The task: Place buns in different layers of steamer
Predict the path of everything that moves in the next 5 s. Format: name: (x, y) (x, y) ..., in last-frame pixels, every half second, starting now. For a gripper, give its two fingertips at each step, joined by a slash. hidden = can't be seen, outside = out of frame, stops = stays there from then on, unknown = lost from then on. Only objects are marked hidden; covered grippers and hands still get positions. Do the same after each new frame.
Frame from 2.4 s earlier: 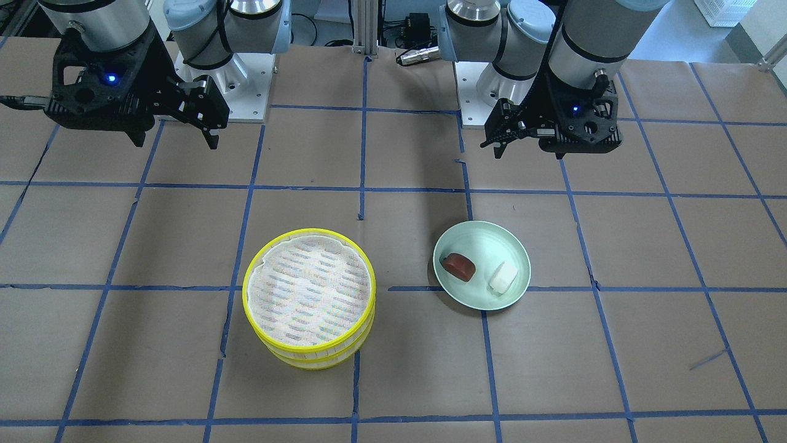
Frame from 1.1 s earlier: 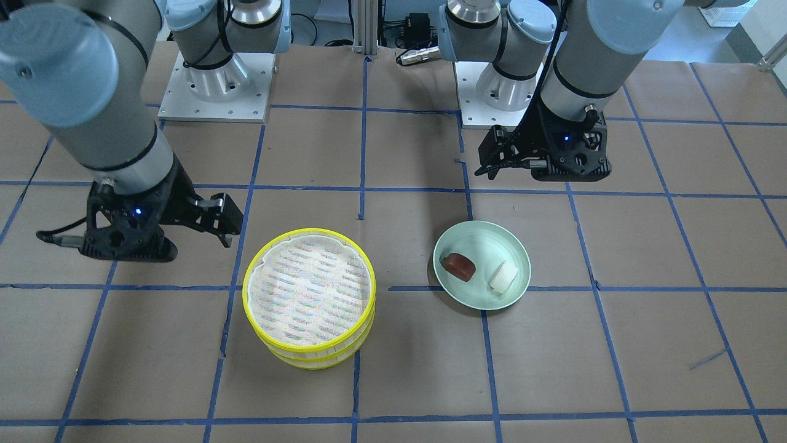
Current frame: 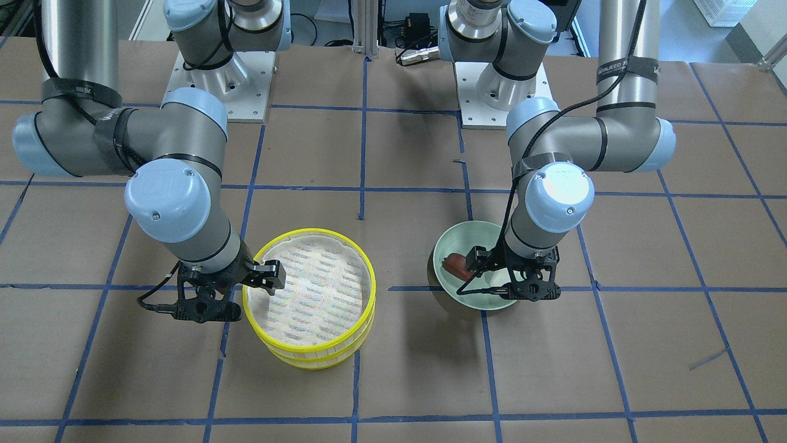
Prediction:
yellow-rimmed steamer layer with white liner: (310, 293) (310, 293) (310, 293) (310, 293) (310, 292) (311, 292) (309, 292) (263, 292) (217, 293) (191, 293) (178, 293)
white bun: hidden hidden hidden hidden hidden hidden (487, 278) (445, 281) (402, 283) (372, 298) (350, 320)
robot's left gripper: (524, 271)/(479, 271) (524, 280)/(484, 279) (511, 283)/(497, 283) (507, 283)/(500, 284) (500, 274)/(494, 274) (494, 275)/(487, 276) (493, 275)/(486, 276) (483, 274)/(476, 275) (430, 271)/(423, 272) (341, 297)/(335, 299) (324, 293)/(293, 306)
robot's right gripper: (273, 289)/(226, 287) (257, 289)/(245, 288) (251, 286)/(241, 285) (241, 271)/(234, 271) (249, 273)/(233, 272) (266, 281)/(233, 279) (254, 280)/(249, 279) (246, 277)/(242, 277) (175, 284)/(170, 284) (114, 292)/(110, 293) (108, 293)/(103, 294)

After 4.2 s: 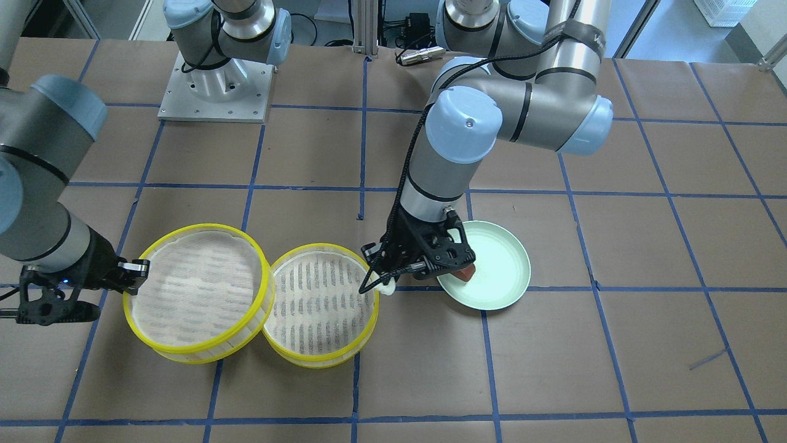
yellow-rimmed steamer layer with white liner: (199, 293) (186, 293) (173, 293) (221, 296) (280, 299) (303, 301) (311, 298) (311, 291) stops
white bun: (386, 284) (364, 306) (342, 329) hidden hidden hidden hidden hidden hidden hidden hidden
brown bun: (459, 266) (459, 266) (459, 266) (459, 266) (459, 266) (459, 266) (459, 266) (459, 266) (455, 263) (451, 260) (403, 256)
robot's left gripper: (396, 276)/(389, 278) (321, 300)/(313, 304) (337, 291)/(293, 302) (435, 294)/(387, 292) (482, 283)/(438, 280) (484, 274)/(443, 273) (481, 272)/(441, 272) (471, 274)/(446, 274) (462, 276)/(459, 276) (468, 268)/(465, 269) (428, 257)/(425, 258)
robot's right gripper: (142, 288)/(137, 288) (110, 293)/(105, 294) (107, 292)/(102, 293) (128, 287)/(123, 287) (213, 280)/(209, 279) (255, 274)/(251, 272) (259, 270)/(255, 268) (259, 262)/(255, 260) (259, 262)/(255, 260) (268, 268)/(238, 258) (231, 257)/(177, 247)

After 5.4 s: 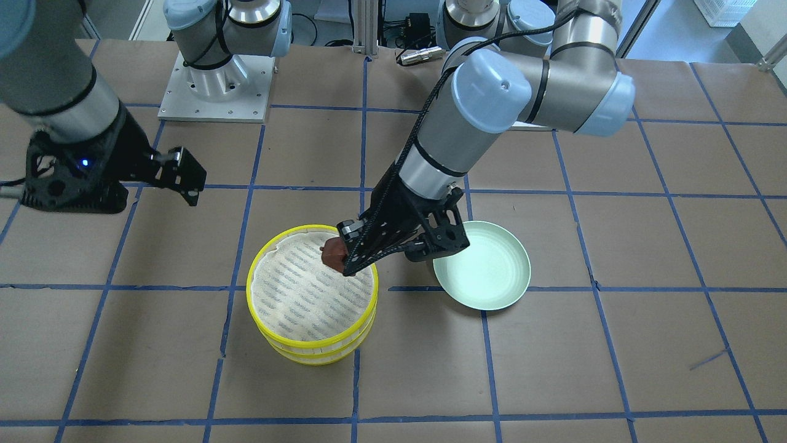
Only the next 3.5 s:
brown bun: (336, 253) (314, 292) (295, 326) stops
robot's left gripper: (353, 263)/(350, 264) (322, 285)/(306, 288) (353, 279)/(303, 280) (459, 256)/(405, 247) (547, 168)/(494, 166) (553, 149)/(500, 147) (557, 146)/(504, 146) (566, 145)/(512, 146)
robot's right gripper: (195, 203)/(131, 201) (213, 154)/(148, 155) (224, 147)/(162, 148) (226, 151)/(164, 154) (224, 160)/(162, 163) (209, 155)/(143, 150) (209, 158)/(143, 153) (207, 163)/(141, 158)

